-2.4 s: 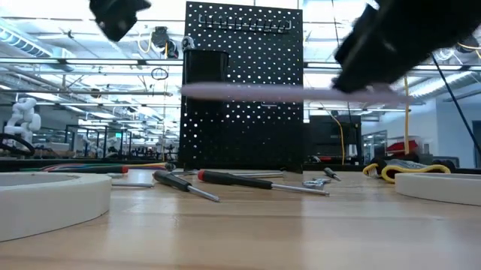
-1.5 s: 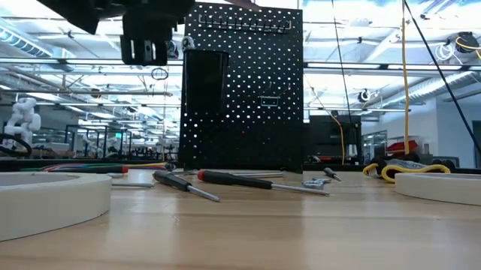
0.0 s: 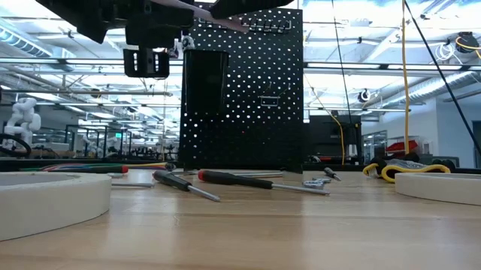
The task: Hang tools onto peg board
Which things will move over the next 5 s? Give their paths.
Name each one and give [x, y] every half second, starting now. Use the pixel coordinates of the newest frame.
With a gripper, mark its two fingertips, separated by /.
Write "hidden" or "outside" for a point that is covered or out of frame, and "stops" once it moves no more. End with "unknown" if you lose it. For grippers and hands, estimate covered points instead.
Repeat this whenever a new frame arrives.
pink pen: [197, 13] [183, 7] hidden hidden hidden hidden hidden hidden [203, 1] [206, 1] [207, 1]
robot's left gripper: [190, 11]/outside [185, 6]/[185, 3] [194, 12]/[194, 8] outside outside outside outside outside outside outside outside
robot's right gripper: [215, 16]/[215, 16] [211, 9]/[211, 9] outside outside outside outside outside outside outside outside outside

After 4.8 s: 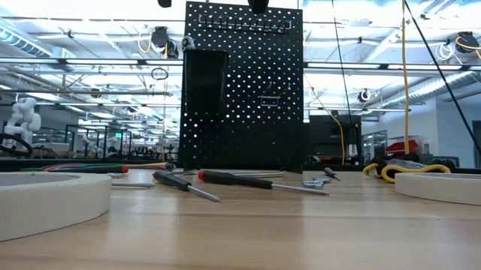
pink pen: [207, 1] [207, 1] [207, 3] [204, 7] [195, 19] [194, 36] hidden hidden hidden hidden hidden
robot's left gripper: outside outside outside outside outside [202, 7]/[204, 5] [188, 7]/[195, 2] outside [164, 34]/[161, 18] [148, 66]/[145, 50] [131, 96]/[132, 84]
robot's right gripper: outside outside outside outside outside/[260, 13] [255, 0]/[258, 16] outside/[260, 16] [295, 54]/[305, 69] [269, 83]/[268, 91] [224, 101]/[229, 114] [266, 133]/[276, 143]

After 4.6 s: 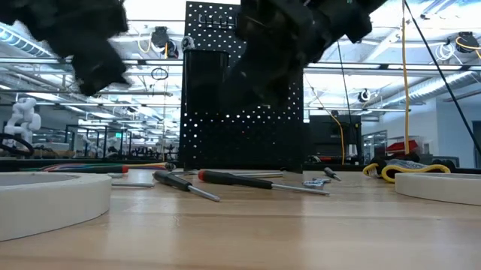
dark pen: hidden hidden hidden hidden hidden hidden hidden hidden [240, 1] [235, 1] [226, 4]
robot's left gripper: [123, 89]/[120, 73] [139, 89]/[140, 77] [147, 93]/[149, 83] [154, 89]/[156, 78] [162, 83]/[165, 72] [174, 55]/[174, 39] outside outside outside outside outside
robot's right gripper: [217, 95]/[222, 109] [292, 141]/[305, 148] [470, 104]/outside outside outside outside outside outside outside outside outside

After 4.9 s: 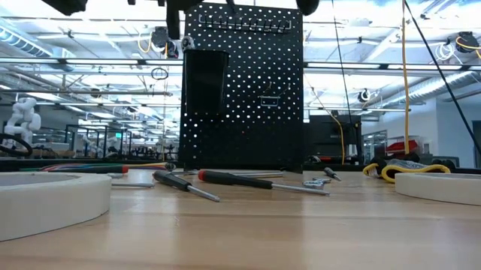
dark pen: [229, 2] [211, 15] [193, 29] [190, 37] hidden hidden hidden hidden hidden hidden hidden
robot's left gripper: outside [193, 1]/outside [192, 22]/[193, 22] [191, 30]/[195, 27] [175, 18]/[181, 13] [171, 38]/[173, 29] [165, 47]/[164, 36] [157, 66]/[154, 55] [159, 67]/[157, 56] [162, 67]/[160, 57] [162, 68]/[161, 58]
robot's right gripper: outside outside outside/[282, 1] outside/[282, 4] outside/[282, 4] [264, 13]/[269, 27] [254, 70]/[262, 80] [294, 115]/[307, 120] [284, 109]/[298, 116] [252, 133]/[251, 130] [250, 149]/[245, 147]

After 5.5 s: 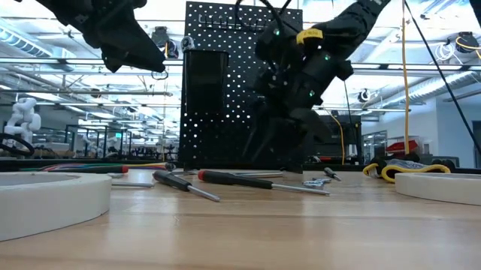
silver ratchet wrench: [251, 175] [252, 175] [268, 178] [257, 164] [243, 136] [254, 54] hidden hidden hidden hidden hidden
large black and red screwdriver: [260, 183] [260, 183] [260, 183] [252, 184] [244, 186] stops
small black screwdriver: [184, 186] [184, 186] [184, 186] [183, 186] [175, 186] stops
silver spanner: [316, 182] [316, 182] [320, 183] [325, 183] stops
robot's left gripper: [164, 69]/[164, 60] [164, 70]/[165, 61] [163, 70]/[163, 61] [162, 67]/[159, 57] [174, 34]/[168, 20] outside outside outside outside outside outside
robot's right gripper: [253, 163]/[246, 158] [251, 180]/[246, 176] [261, 187]/[260, 187] [240, 171]/[240, 172] [222, 132]/[223, 133] [229, 65]/[230, 66] outside outside outside outside outside

